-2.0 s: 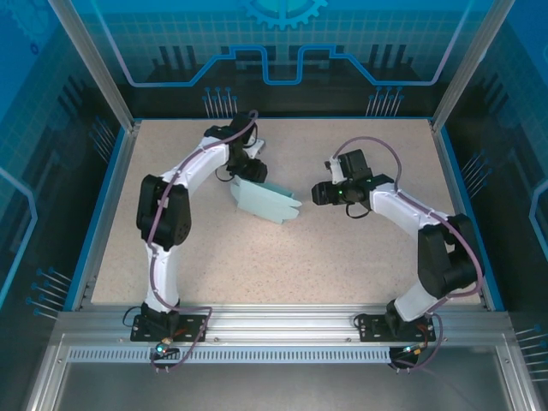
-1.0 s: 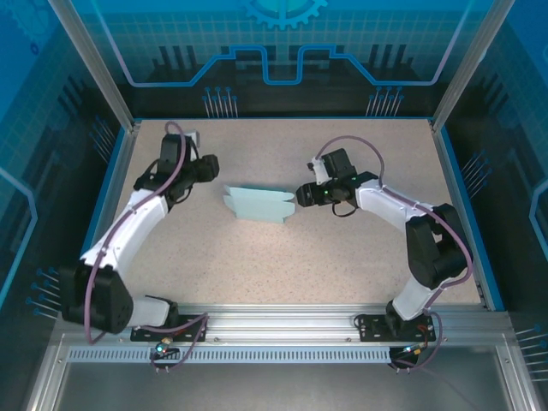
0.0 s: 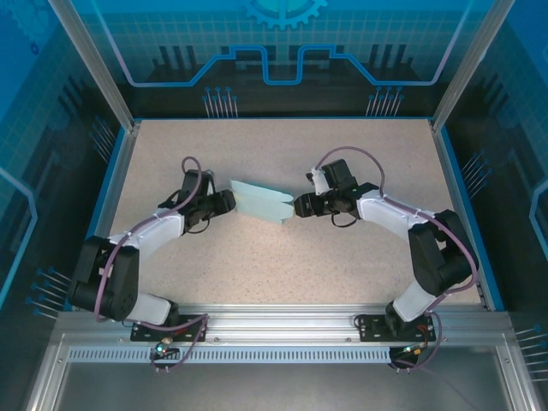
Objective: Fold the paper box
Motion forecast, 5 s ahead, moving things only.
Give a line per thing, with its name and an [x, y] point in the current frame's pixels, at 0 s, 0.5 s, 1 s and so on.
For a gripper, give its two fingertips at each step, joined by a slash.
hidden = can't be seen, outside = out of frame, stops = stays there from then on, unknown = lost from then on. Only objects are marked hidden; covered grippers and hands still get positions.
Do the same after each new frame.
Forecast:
mint paper box: [261, 201] [275, 192] [286, 187] [286, 184] [283, 183] stops
robot's left gripper: [218, 205]/[231, 200] [238, 190]/[250, 186] [259, 172]/[271, 169] [242, 169]/[255, 165] [231, 176]/[245, 173] [223, 183]/[238, 179] [209, 184]/[234, 180] [211, 192]/[236, 186] [215, 192]/[239, 186] stops
robot's right gripper: [297, 208]/[311, 206] [298, 210]/[312, 208] [287, 214]/[301, 212] [298, 207]/[313, 207] [288, 212]/[301, 212] [282, 213]/[296, 212] [318, 198]/[340, 194] [334, 193]/[357, 191] [332, 196]/[351, 196] [335, 198]/[346, 198] [322, 190]/[332, 190]

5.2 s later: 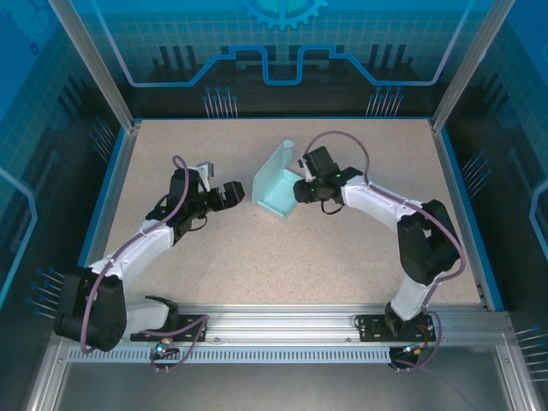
mint paper box: [280, 182] [280, 182] [280, 182] [280, 182] [280, 182] [278, 184] [270, 189] stops
small orange block: hidden hidden [283, 198] [283, 198] [283, 198] [282, 199] [271, 205] stops
robot's left gripper: [217, 195]/[241, 189] [216, 198]/[240, 192] [216, 198]/[240, 192] [216, 198]/[240, 192] [216, 198]/[240, 192] [216, 201]/[240, 195] [211, 209]/[235, 202] [214, 203]/[237, 198] stops
robot's right gripper: [300, 192]/[309, 190] [279, 194]/[288, 192] [277, 197]/[290, 193] [302, 178]/[319, 177] [297, 180]/[312, 179] [294, 188]/[308, 187] [287, 206]/[301, 203] [302, 186]/[316, 179] [295, 177]/[306, 168] [293, 176]/[298, 171] [295, 177]/[297, 175]

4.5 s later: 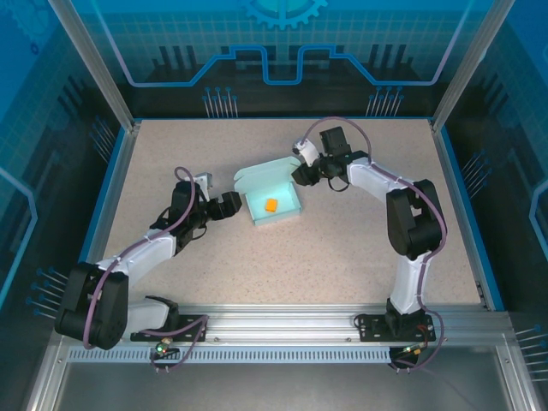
mint paper box: [270, 189] [271, 186] [274, 187] [284, 195] [289, 194] [289, 194] [290, 192] [289, 188] stops
small orange block: [271, 205] [269, 202] [271, 204] [281, 212] [285, 211] [286, 210] [288, 209] [288, 203] [287, 198] stops
robot's left gripper: [214, 202]/[237, 197] [214, 203]/[237, 198] [214, 202]/[237, 198] [229, 196]/[248, 197] [245, 176]/[261, 182] [260, 176]/[267, 180] stops
robot's right gripper: [293, 176]/[298, 171] [295, 177]/[297, 175] [304, 186]/[304, 185] [315, 191]/[316, 190] [319, 189]/[320, 189] [319, 189]/[320, 189] [321, 188]/[321, 188] [319, 184]/[320, 184] [316, 181]/[317, 181] [316, 178]/[316, 178] [311, 178]/[312, 178]

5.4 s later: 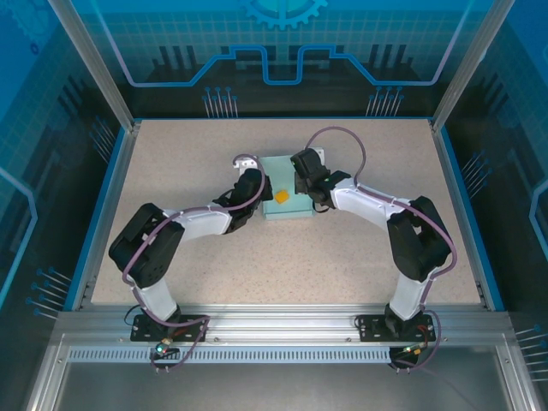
mint paper box: [287, 187] [285, 184] [285, 187] [285, 191] [284, 196] [285, 200] [285, 203] stops
robot's left gripper: [260, 178]/[261, 178] [259, 176]/[260, 176] [259, 180]/[259, 180] [258, 184]/[258, 183] [258, 191]/[258, 191] [259, 194]/[260, 194] [261, 199]/[262, 199] [260, 201]/[262, 201] [255, 207]/[264, 207] [247, 203]/[265, 203] [232, 173]/[251, 174]
robot's right gripper: [309, 178]/[309, 178] [308, 176]/[308, 176] [306, 179]/[306, 179] [305, 182]/[306, 182] [305, 187]/[306, 187] [306, 190]/[307, 190] [309, 193]/[309, 193] [309, 197]/[309, 197] stops

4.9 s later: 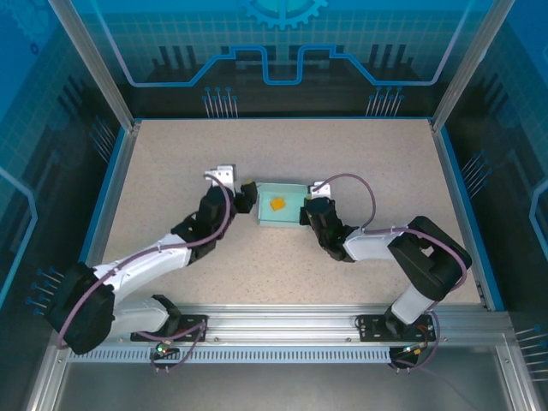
robot's left gripper: [231, 182]/[250, 182] [237, 173]/[257, 175] [236, 197]/[255, 203] [248, 189]/[258, 193] [254, 188]/[256, 188] [257, 189]/[258, 189] [259, 189]/[259, 189] [258, 191]/[258, 191] [260, 199]/[261, 199] [261, 205]/[261, 205] [258, 209]/[266, 210]
robot's right gripper: [310, 198]/[310, 198] [309, 198]/[309, 197] [307, 197]/[308, 196] [307, 197]/[307, 196] [306, 195]/[306, 195] [305, 191]/[306, 191] [306, 185]/[306, 185] [303, 184]/[303, 184] [304, 189]/[305, 189] [307, 195]/[307, 195] [305, 196]/[306, 196]

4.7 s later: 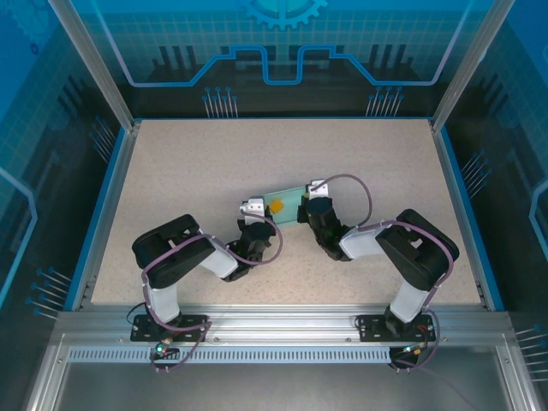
robot's left gripper: [260, 205]/[263, 205] [255, 209]/[267, 209] [247, 206]/[268, 208] [239, 195]/[259, 197] [228, 190]/[249, 193] [237, 200]/[255, 206] [250, 191]/[257, 194] [252, 192]/[254, 193] stops
robot's right gripper: [307, 196]/[307, 196] [305, 197]/[306, 197] [306, 197]/[306, 197] [305, 197]/[306, 197] [305, 196]/[305, 196] [304, 195]/[305, 195] [304, 195]/[305, 195] [304, 195]/[304, 195] [303, 195]/[306, 195] [309, 192]/[326, 186] [302, 190]/[312, 181]

